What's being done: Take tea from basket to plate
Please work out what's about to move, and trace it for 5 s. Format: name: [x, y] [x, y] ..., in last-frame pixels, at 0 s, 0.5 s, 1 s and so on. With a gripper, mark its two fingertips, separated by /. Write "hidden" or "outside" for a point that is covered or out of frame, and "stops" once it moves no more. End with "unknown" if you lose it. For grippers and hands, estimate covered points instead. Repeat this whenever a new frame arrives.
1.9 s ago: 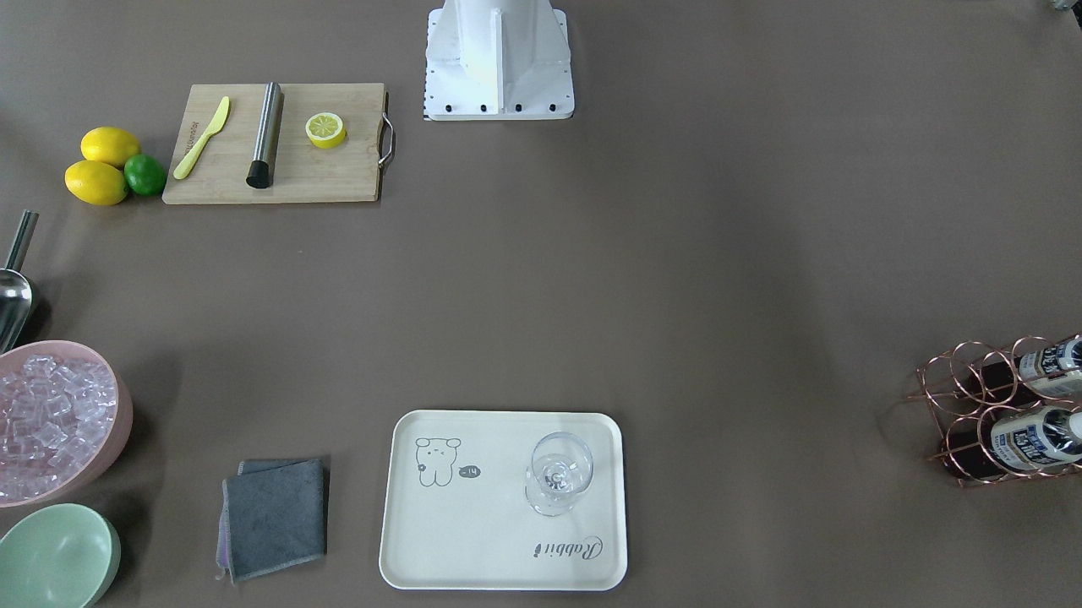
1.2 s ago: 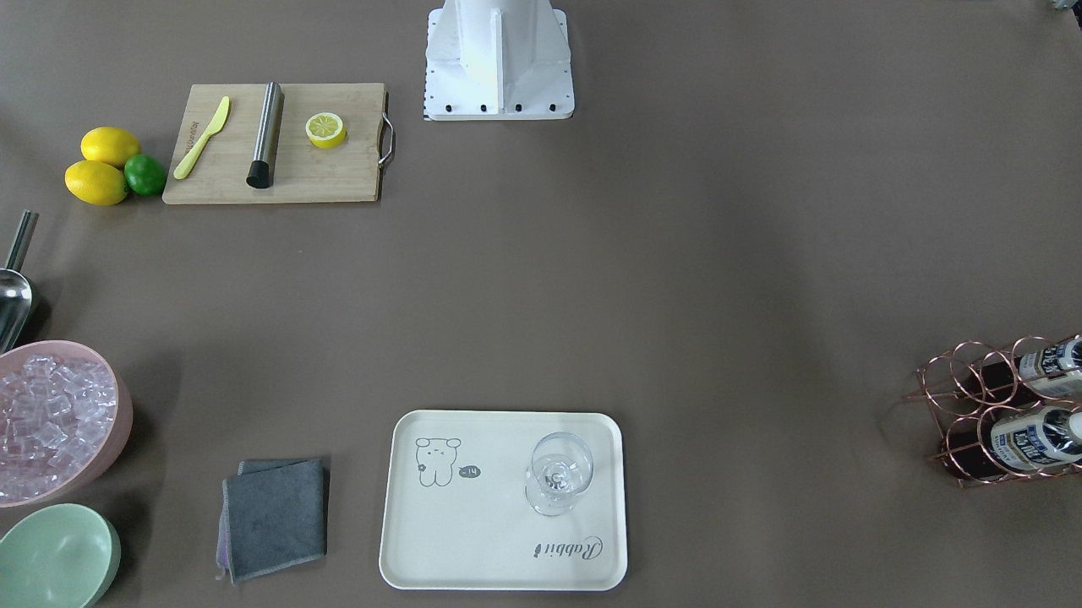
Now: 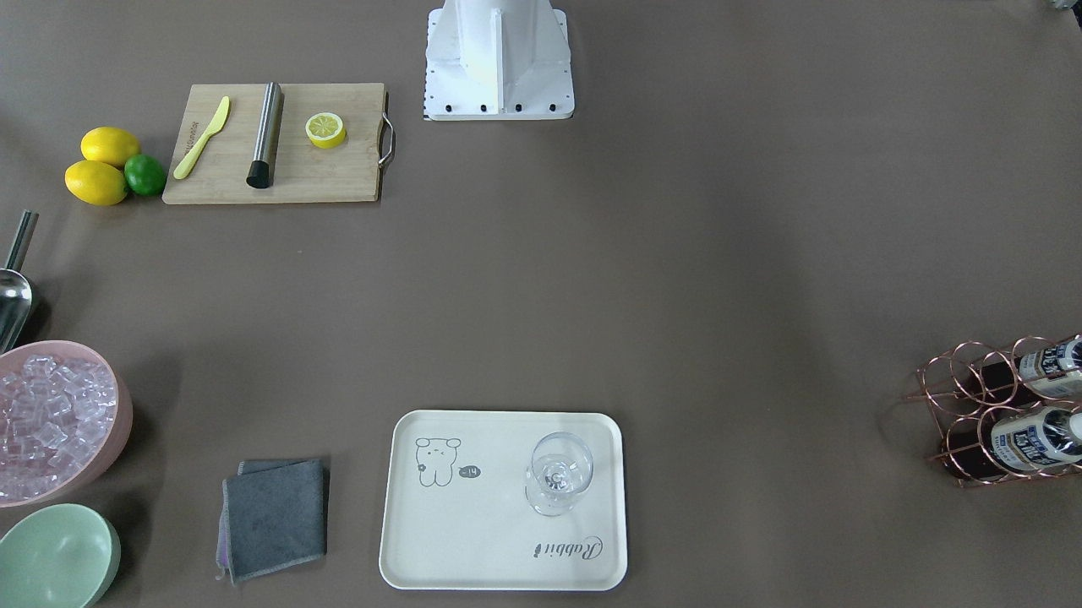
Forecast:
copper wire basket: [1019, 410] [1004, 385] [988, 360] [902, 296] [796, 275] [682, 250] [548, 205] [534, 198] [522, 193] stops
tea bottle with white cap: [1016, 444] [998, 418] [980, 392] [860, 331] [744, 304] [622, 272] [486, 224] [475, 221] [465, 217] stops
tea bottle with white cap: [1043, 370] [1027, 344] [1010, 318] [908, 255] [804, 235] [691, 211] [553, 175] [536, 169] [521, 164] stops
tea bottle with white cap: hidden hidden [1079, 377] [994, 318] [884, 304] [763, 283] [612, 238] [598, 226] [584, 215] stops
robot's left gripper: outside outside outside [1042, 217]/[1028, 198] [828, 166]/[821, 148] [654, 134]/[652, 118] [569, 116]/[567, 99] [536, 110]/[533, 95] [524, 110]/[521, 95] stops
robot's right gripper: outside outside outside outside outside outside [74, 278]/outside [198, 272]/[130, 320] [291, 267]/[228, 320] [399, 240]/[341, 288] [440, 191]/[385, 240]

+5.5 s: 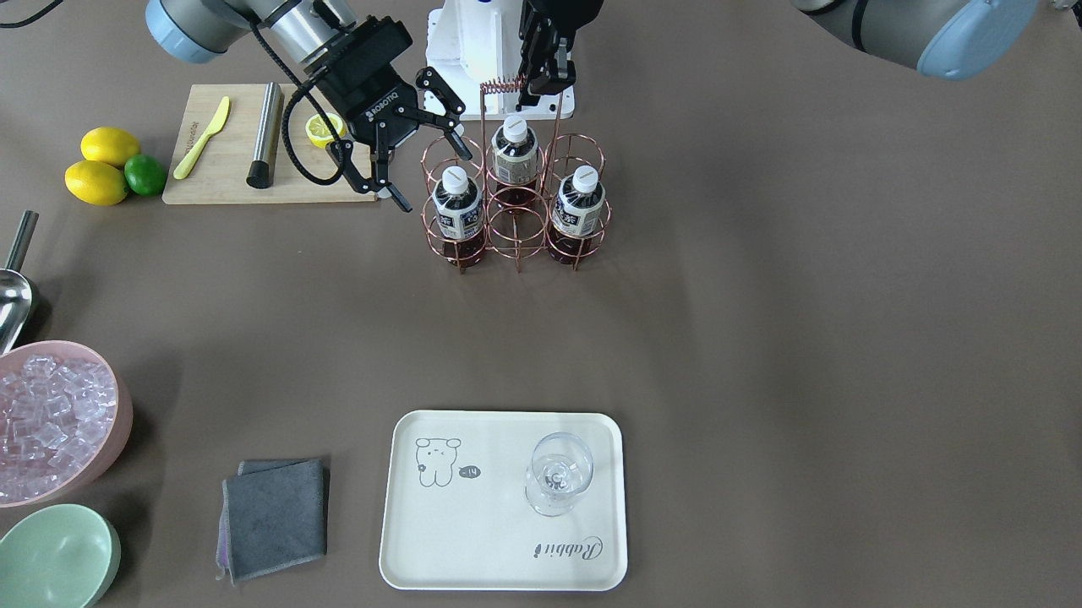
copper wire basket: [516, 193] [516, 193] [516, 193] [516, 194] [516, 194] [516, 195] [516, 195] [515, 196] [509, 198] [506, 196] [542, 211]
tea bottle with white cap: [458, 215] [458, 215] [458, 215] [458, 215] [458, 215] [446, 200] [433, 186] [421, 174] [408, 212] [421, 333] [430, 420]
tea bottle with white cap: [514, 164] [514, 164] [513, 164] [512, 164] [511, 164] [511, 164] [511, 165] [510, 166] [506, 167] [506, 166] [544, 182]
tea bottle with white cap: [576, 213] [576, 213] [576, 213] [576, 213] [576, 213] [576, 213] [576, 213] [576, 213] [572, 218] [570, 219] [611, 239]
robot's left gripper: [522, 111]/[520, 96] [522, 111]/[520, 96] [523, 109]/[520, 94] [523, 109]/[520, 94] [523, 109]/[520, 94] [522, 108]/[520, 94] [522, 108]/[520, 93] [522, 107]/[520, 92] [523, 106]/[520, 91] [529, 108]/[527, 93] [560, 119]/[556, 104]
robot's right gripper: [466, 161]/[411, 208] [482, 161]/[431, 205] [480, 171]/[435, 209] [473, 185]/[448, 207] [473, 184]/[455, 200] [466, 171]/[447, 188] [459, 145]/[437, 164] [429, 130]/[404, 151] [420, 209]/[393, 229] [435, 363]/[407, 383] [456, 429]/[427, 448]

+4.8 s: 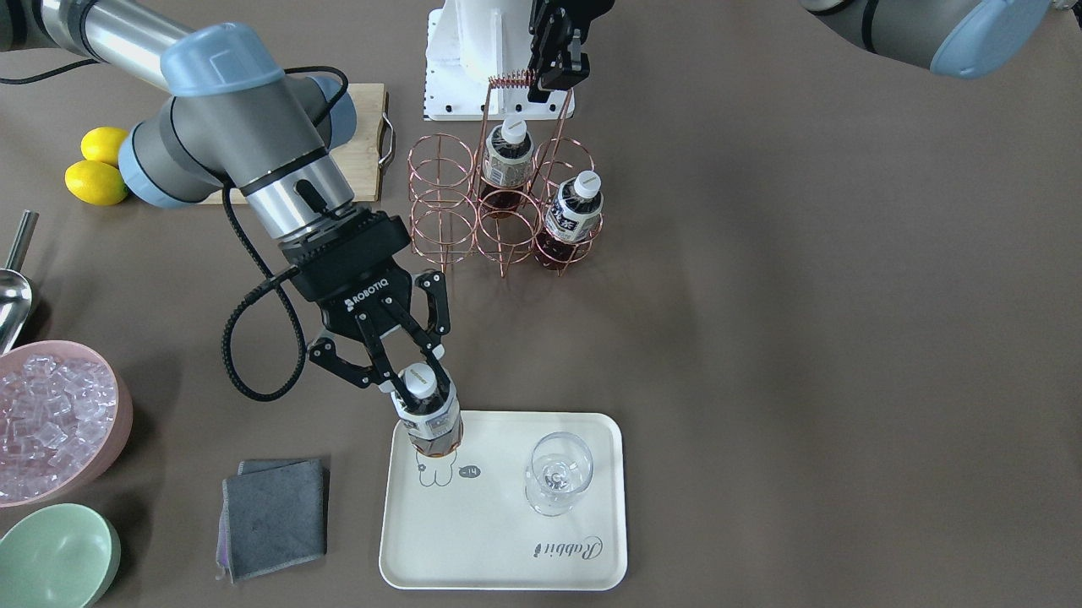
copper wire basket: [504, 194] [609, 242] [713, 289] [819, 335] [928, 378] [996, 406] stops
tea bottle with white cap: [429, 412] [431, 435] [433, 458] [434, 473] stops
tea bottle with white cap: [506, 165] [613, 210] [721, 255] [832, 299] [946, 340] [1018, 367] [1030, 373] stops
tea bottle with white cap: [570, 220] [683, 273] [797, 327] [907, 376] [1011, 418] [1073, 441] stops
robot's left gripper: [547, 114]/[543, 99] [619, 137]/[614, 122] [778, 191]/[772, 173] [989, 282]/[981, 262] outside outside outside outside outside stops
robot's right gripper: [456, 415]/[427, 434] [450, 450]/[421, 469] [445, 459]/[417, 477] [449, 456]/[422, 474] [464, 434]/[398, 478] [465, 425]/[391, 475] [422, 328]/[339, 378] [298, 282]/[218, 314] [155, 285]/[78, 299] outside outside

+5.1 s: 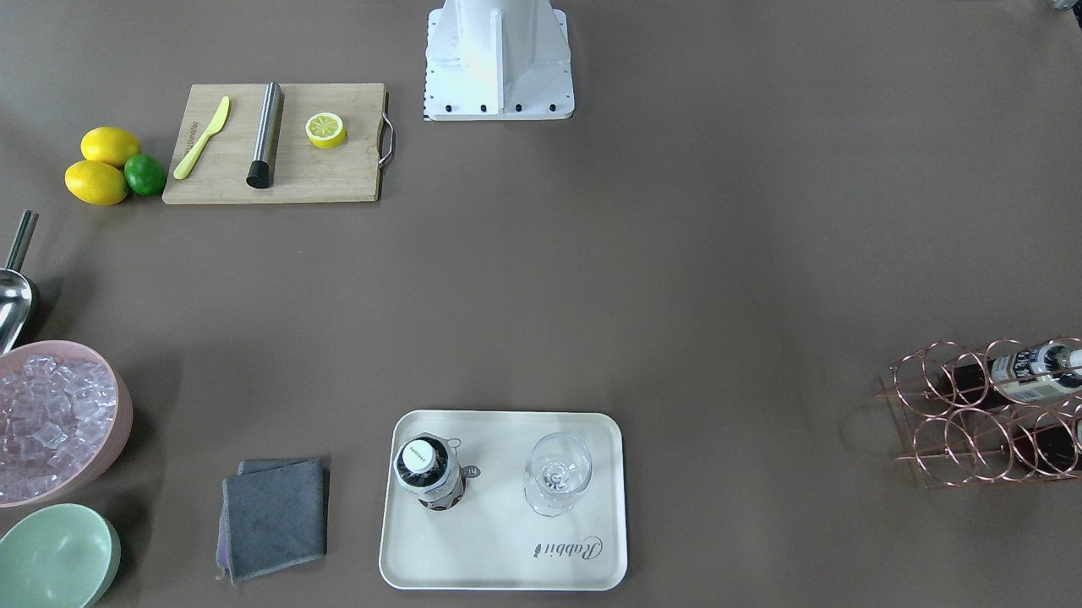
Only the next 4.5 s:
tea bottle with white cap: [1025, 375] [1018, 370] [1011, 366] stops

